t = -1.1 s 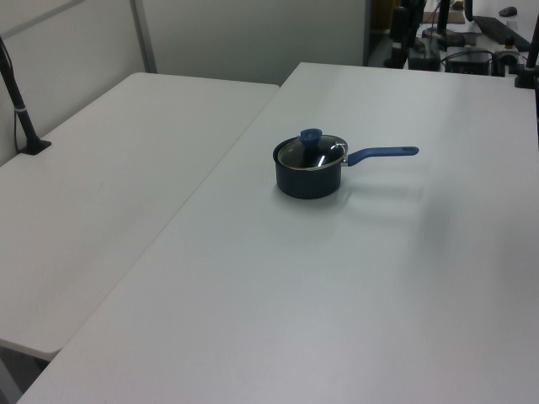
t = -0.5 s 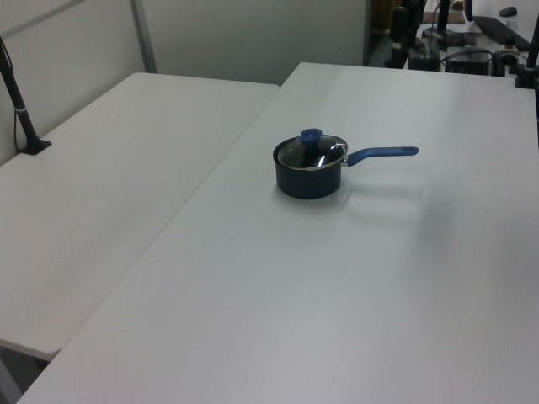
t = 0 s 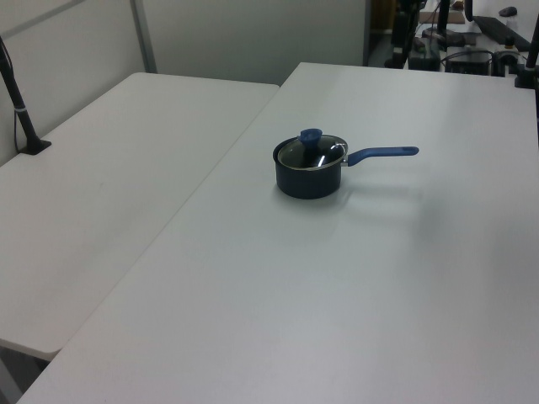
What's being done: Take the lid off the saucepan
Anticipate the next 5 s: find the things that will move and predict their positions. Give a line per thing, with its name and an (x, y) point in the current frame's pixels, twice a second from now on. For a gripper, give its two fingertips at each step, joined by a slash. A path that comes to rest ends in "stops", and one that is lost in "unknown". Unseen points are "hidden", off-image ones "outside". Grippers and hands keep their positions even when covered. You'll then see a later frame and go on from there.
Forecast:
glass lid with blue knob: (312, 151) (312, 151) (312, 151) (309, 151) (322, 140) (367, 140) (400, 183) (379, 205) stops
gripper: (405, 52)/(396, 65) (357, 91)/(347, 106) (324, 127)/(305, 141) (317, 134)/(301, 146) (316, 125)/(301, 135) (386, 112)/(380, 125) (396, 166)/(395, 183) (381, 182)/(377, 200) (382, 171)/(370, 197) (368, 110)/(348, 128) (401, 41)/(379, 52)

